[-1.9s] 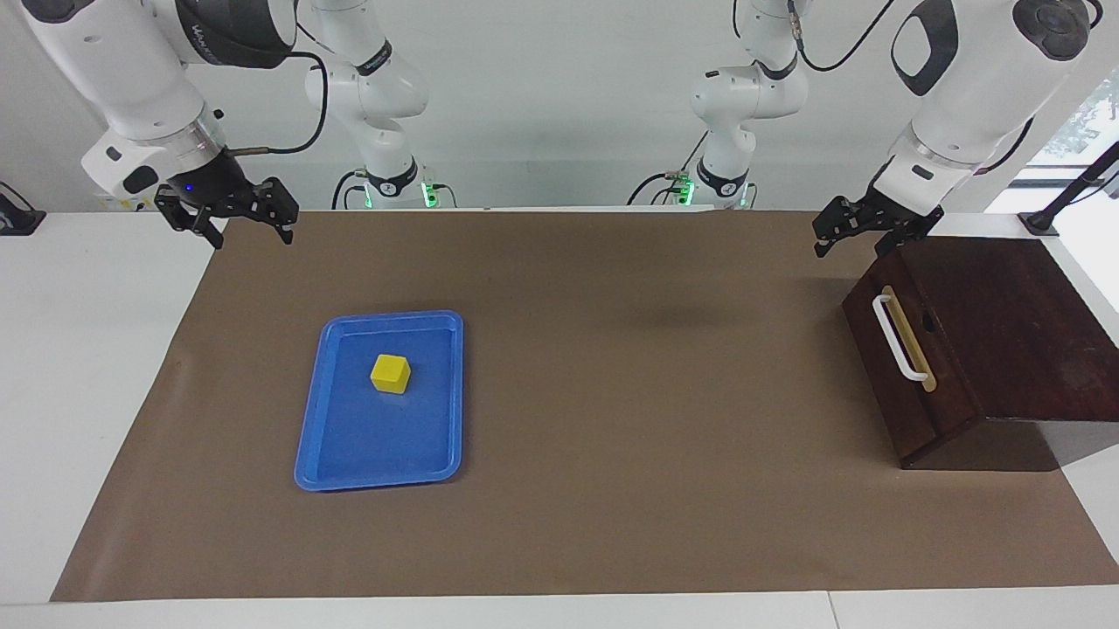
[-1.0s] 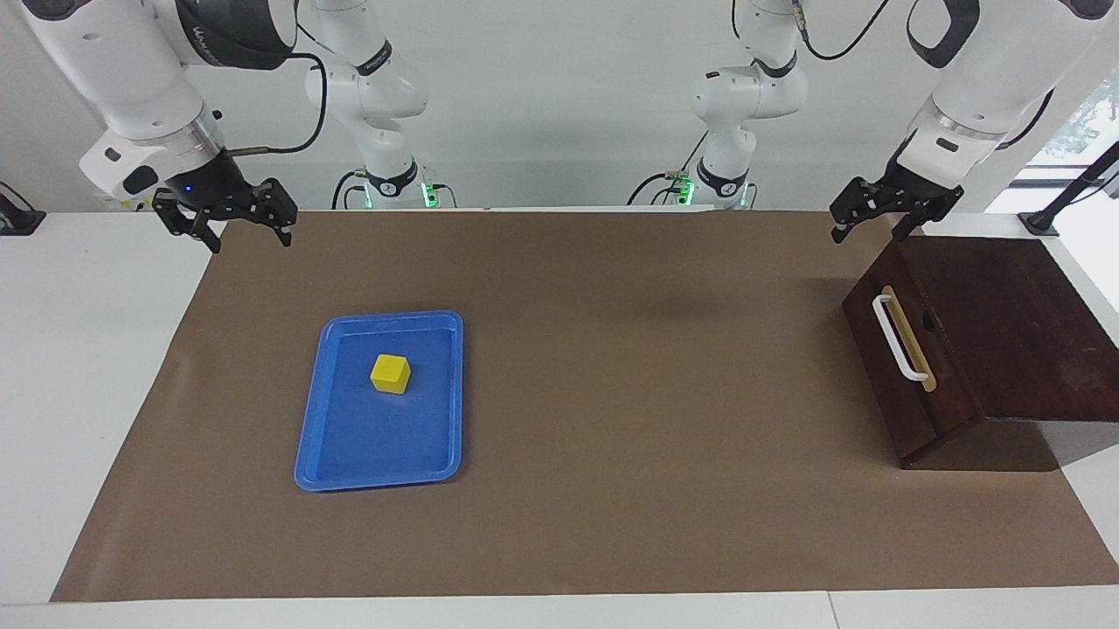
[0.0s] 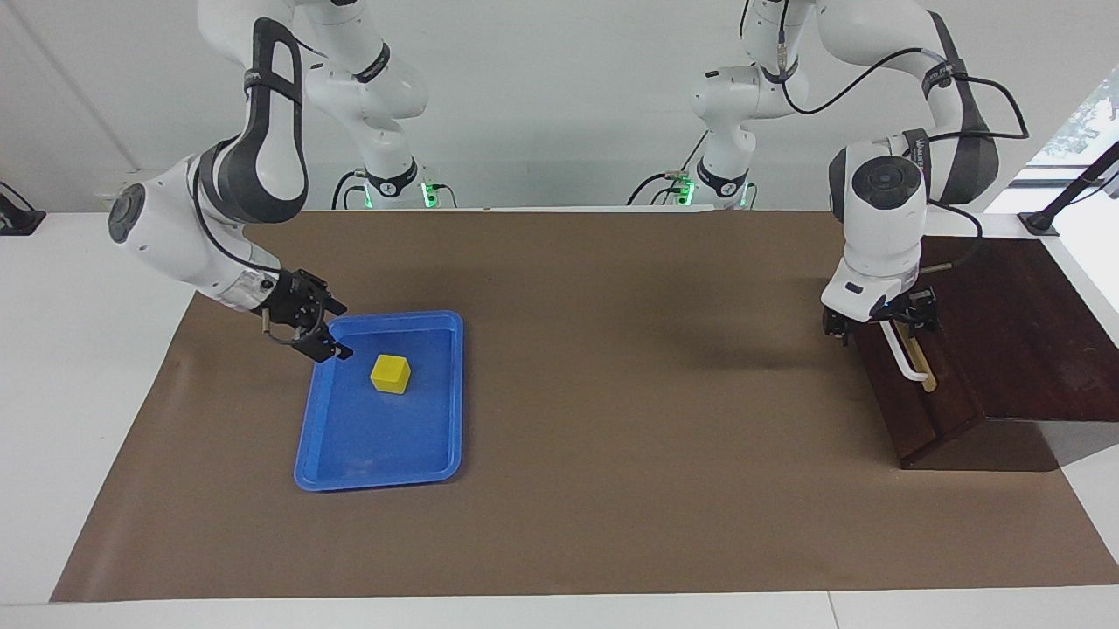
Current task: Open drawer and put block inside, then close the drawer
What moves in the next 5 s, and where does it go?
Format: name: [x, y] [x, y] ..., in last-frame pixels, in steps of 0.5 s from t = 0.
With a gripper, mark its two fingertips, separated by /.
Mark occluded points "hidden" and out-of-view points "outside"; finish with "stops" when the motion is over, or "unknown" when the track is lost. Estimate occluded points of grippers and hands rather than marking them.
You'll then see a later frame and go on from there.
yellow block: [390, 374] [390, 374] [390, 374] [390, 374] [390, 374] [390, 374] [390, 375] [390, 377] [429, 371] [519, 349] [565, 341]
wooden drawer with white handle: [958, 342] [958, 342] [955, 342] [905, 344] [879, 344] stops
robot's left gripper: [849, 342]/[908, 333] [850, 353]/[909, 346] [843, 360]/[900, 353] [767, 366]/[820, 356] [756, 363]/[809, 353] [753, 319]/[805, 299] [725, 305]/[751, 270] [702, 292]/[708, 247] [685, 336]/[672, 290] [661, 347]/[644, 302] [593, 349]/[577, 306]
robot's right gripper: [343, 315]/[349, 355] [369, 344]/[365, 389] [378, 352]/[371, 397] [384, 351]/[378, 395] [393, 353]/[387, 396] [389, 353]/[383, 397] [390, 357]/[385, 395] [392, 365]/[389, 391] [413, 369]/[413, 395] [524, 337]/[528, 363] [561, 330]/[563, 357]

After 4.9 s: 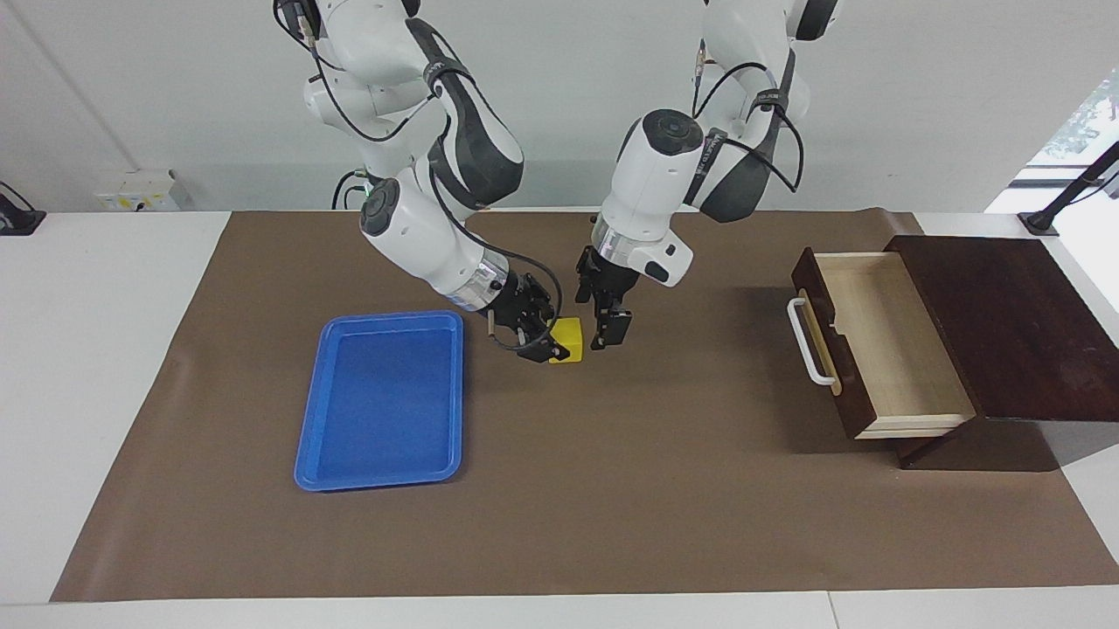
yellow block: [565, 341] [563, 341] [563, 341] [563, 341] [563, 343] [649, 333] [811, 317] [880, 318] [862, 324] [858, 321] [878, 321]
robot's left gripper: [597, 348]/[581, 305] [592, 360]/[573, 318] [583, 361]/[568, 323] [581, 359]/[571, 334] [580, 359]/[570, 334] [643, 351]/[633, 325] [861, 329]/[847, 301] [913, 339]/[900, 313] [881, 337]/[871, 309] [857, 337]/[847, 293] [833, 360]/[824, 316]
robot's right gripper: [562, 330]/[564, 356] [561, 330]/[563, 357] [561, 330]/[563, 357] [559, 330]/[561, 357] [559, 326]/[560, 360] [553, 320]/[554, 366] [539, 321]/[538, 369] [445, 307]/[443, 358] [349, 282]/[366, 324] [274, 261]/[319, 282] [206, 228]/[271, 225]

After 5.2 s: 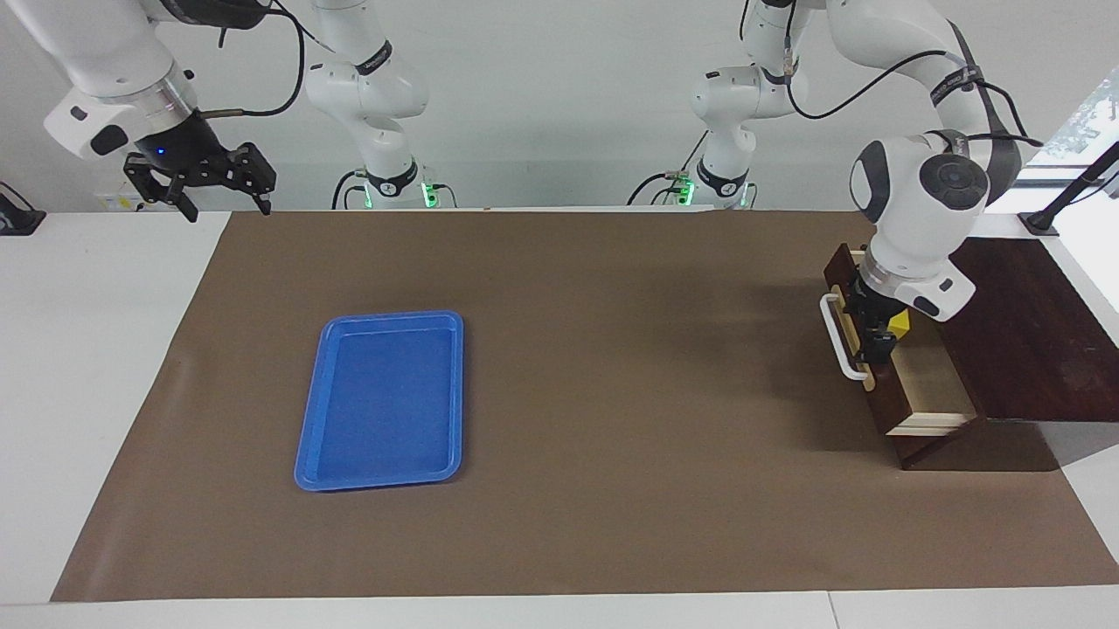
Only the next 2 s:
wooden drawer with white handle: [911, 342] [958, 342] stops
robot's left gripper: [863, 359]/[852, 314] [920, 349]/[906, 305] [890, 343]/[886, 299] [848, 272]/[887, 244] [820, 251]/[874, 244]
robot's right gripper: [196, 216]/[264, 210] [211, 233]/[275, 230] [212, 245]/[276, 242] [210, 254]/[274, 252] [211, 254]/[275, 251]

